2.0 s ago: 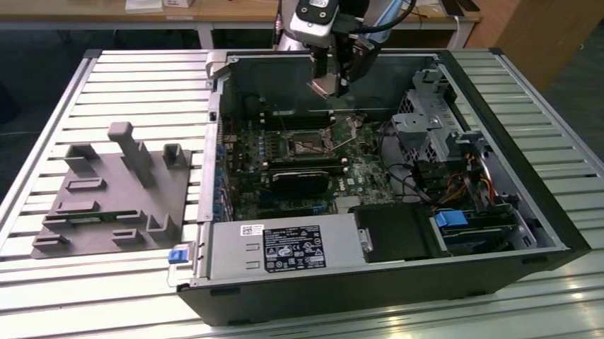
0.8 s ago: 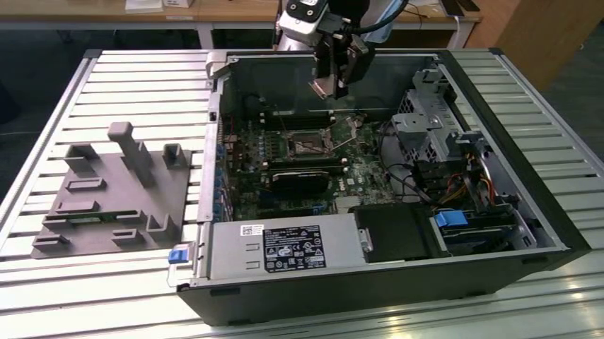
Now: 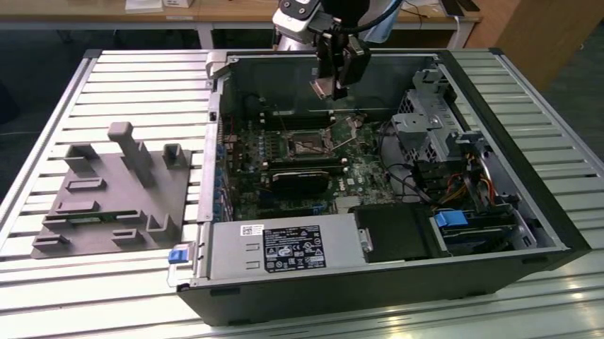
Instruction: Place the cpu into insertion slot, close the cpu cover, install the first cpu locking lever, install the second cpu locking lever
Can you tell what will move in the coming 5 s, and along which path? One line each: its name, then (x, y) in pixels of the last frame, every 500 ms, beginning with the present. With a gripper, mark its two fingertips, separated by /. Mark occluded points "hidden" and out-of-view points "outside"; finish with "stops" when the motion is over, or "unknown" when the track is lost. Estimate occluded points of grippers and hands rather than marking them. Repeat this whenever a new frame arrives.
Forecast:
silver CPU chip: (327, 87) (327, 87) (327, 88) (327, 89) (327, 90) (327, 91) (327, 93) (326, 95) (326, 97) (325, 101) (324, 104)
gripper: (336, 107)/(325, 89) (335, 107)/(326, 89) (335, 108)/(327, 90) (334, 108)/(328, 90) (334, 110)/(327, 91) (333, 112)/(327, 93) (333, 114)/(327, 95) (332, 115)/(326, 97) (331, 117)/(325, 98) (330, 120)/(324, 101) (329, 123)/(323, 105)

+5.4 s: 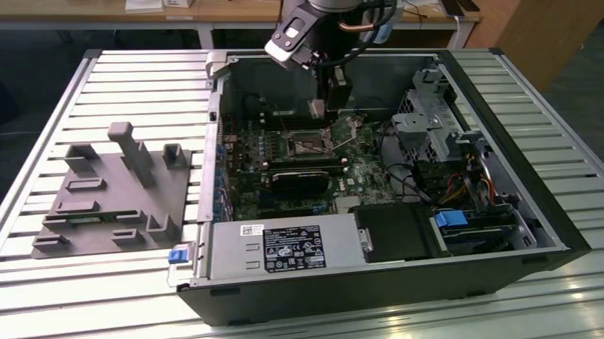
silver CPU chip: (324, 107) (322, 110) (322, 113) (321, 115) (321, 117) (320, 119) (319, 121) stops
gripper: (328, 126)/(323, 108) (328, 128)/(322, 110) (327, 131)/(321, 113) (326, 133)/(320, 115) (325, 135)/(319, 117) (324, 137)/(319, 119) (323, 138)/(318, 121) (323, 139)/(318, 122) stops

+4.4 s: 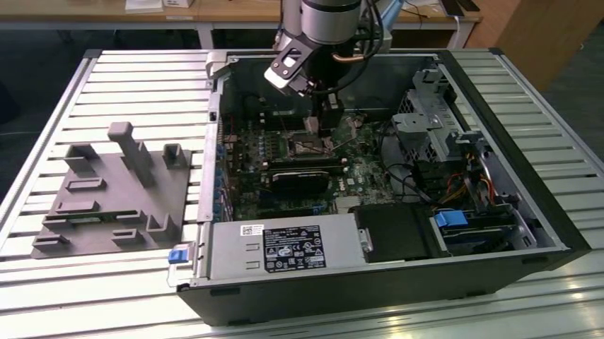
silver CPU chip: (318, 124) (318, 125) (317, 127) (317, 128) (316, 129) (315, 131) (315, 132) (314, 133) (312, 135) stops
gripper: (322, 141)/(317, 124) (322, 143)/(317, 125) (322, 144)/(317, 127) (321, 145)/(317, 127) (321, 145)/(316, 128) (320, 146)/(316, 129) (319, 147)/(315, 130) (316, 148)/(312, 131) (315, 149)/(311, 133) stops

